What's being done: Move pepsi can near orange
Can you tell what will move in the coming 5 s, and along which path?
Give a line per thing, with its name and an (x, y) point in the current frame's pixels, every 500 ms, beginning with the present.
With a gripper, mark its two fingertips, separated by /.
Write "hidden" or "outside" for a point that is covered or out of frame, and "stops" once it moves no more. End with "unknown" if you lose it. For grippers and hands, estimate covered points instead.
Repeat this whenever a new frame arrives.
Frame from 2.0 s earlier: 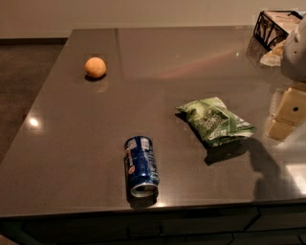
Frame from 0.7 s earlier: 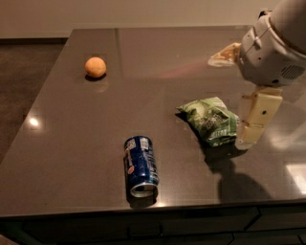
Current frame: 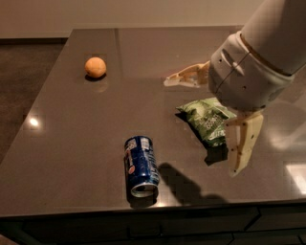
blue pepsi can: (142, 167) (142, 167) (142, 167) (142, 167) (142, 167) (142, 167) (142, 167) (136, 163) (130, 158) (116, 139) (107, 122)
robot gripper: (164, 84)/(232, 176) (129, 108)/(212, 187) (105, 127)/(196, 192) (94, 137)/(185, 192) (87, 145)/(176, 188) (92, 148)/(178, 184) (101, 153)/(170, 182) (113, 156)/(154, 174) (113, 152)/(145, 167) (104, 131)/(131, 149) (98, 113)/(118, 134)

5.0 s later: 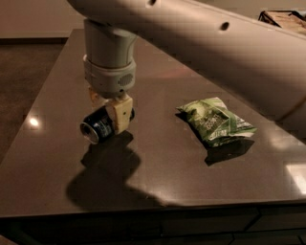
blue pepsi can: (107, 122) (108, 118) (109, 113) (116, 99) (122, 86) (125, 79) (126, 75) (122, 73) (120, 73) (118, 74) (117, 74)
robot gripper: (98, 113)/(118, 134) (99, 109)/(118, 130) (100, 104)/(119, 125) (109, 91)/(125, 110) (115, 78)/(130, 97) (119, 72)/(131, 90) (121, 67)/(131, 86) (118, 66)/(128, 84) (115, 66)/(126, 83) (113, 65)/(125, 84) (110, 63)/(126, 87)

